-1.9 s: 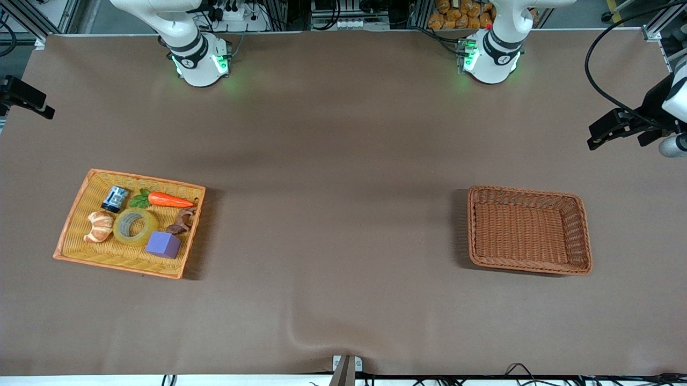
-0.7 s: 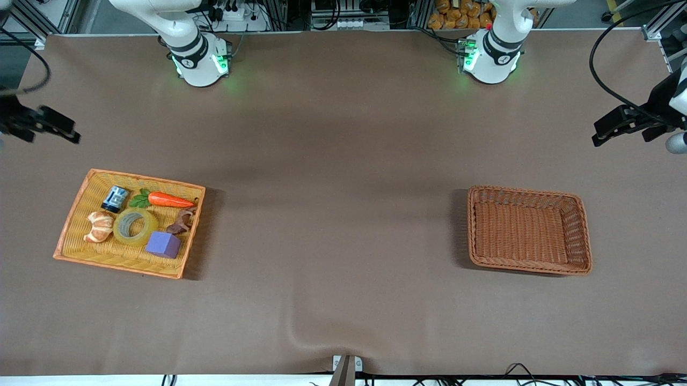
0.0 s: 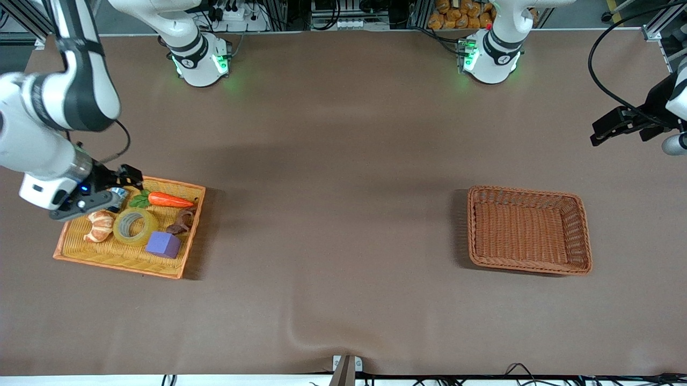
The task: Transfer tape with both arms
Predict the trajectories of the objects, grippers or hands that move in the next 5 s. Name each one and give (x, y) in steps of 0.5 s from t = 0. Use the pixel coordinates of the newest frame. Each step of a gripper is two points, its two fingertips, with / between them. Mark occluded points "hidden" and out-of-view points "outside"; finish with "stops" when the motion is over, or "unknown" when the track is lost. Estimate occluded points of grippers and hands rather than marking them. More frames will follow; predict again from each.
yellow tape roll: (135, 226) (135, 226) (132, 222) (128, 218) (161, 217) (278, 195) (343, 197) stops
robot's left gripper: (595, 142)/(640, 137) (593, 143)/(638, 137) (590, 143)/(635, 138) (591, 144)/(635, 138) (590, 144)/(634, 139) (588, 146)/(632, 141) (585, 146)/(629, 141) (580, 148)/(623, 144) (517, 162)/(554, 150) (425, 187)/(453, 169) (371, 201)/(396, 184)
robot's right gripper: (104, 199)/(138, 187) (124, 216)/(154, 206) (134, 220)/(155, 214) (146, 216)/(153, 214) (166, 205)/(173, 202) (282, 189)/(289, 188) (349, 195)/(356, 194) (351, 196)/(368, 196) (303, 189)/(336, 193) (203, 175)/(238, 181) (100, 159)/(140, 160)

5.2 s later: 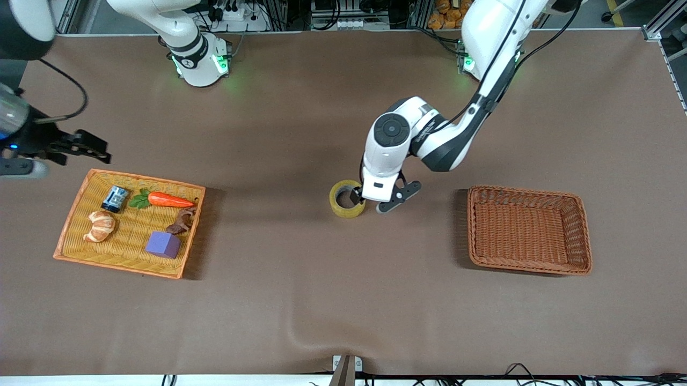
yellow tape roll: (347, 198) (347, 198) (347, 198) (346, 201) (369, 216) (443, 226) (473, 228) (504, 229) (527, 231) stops
robot's left gripper: (361, 201)/(385, 186) (350, 197)/(374, 183) (348, 198)/(370, 185) (356, 195)/(362, 192) (367, 212)/(372, 208) (461, 219)/(468, 214) (546, 220)/(553, 216) (541, 224)/(547, 222) (552, 234)/(576, 224) (594, 216)/(631, 201) (615, 189)/(662, 182)
robot's right gripper: (66, 161)/(107, 160) (29, 141)/(70, 138) (25, 141)/(68, 138) (13, 147)/(58, 145) (24, 142)/(67, 141) stops

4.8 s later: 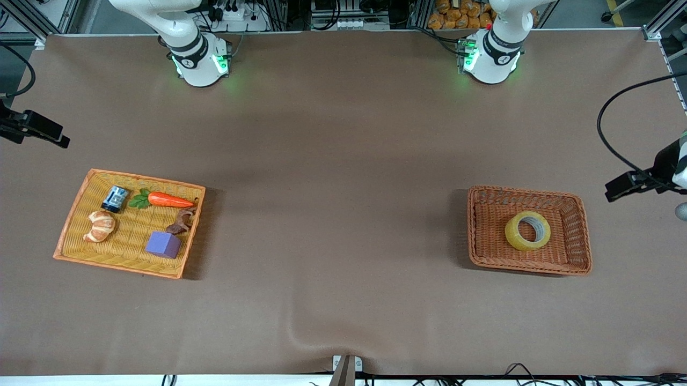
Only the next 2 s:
robot's left gripper: (611, 199)/(655, 190) (634, 167)/(683, 164) (618, 153)/(667, 151) (591, 145)/(635, 144) (590, 143)/(636, 141)

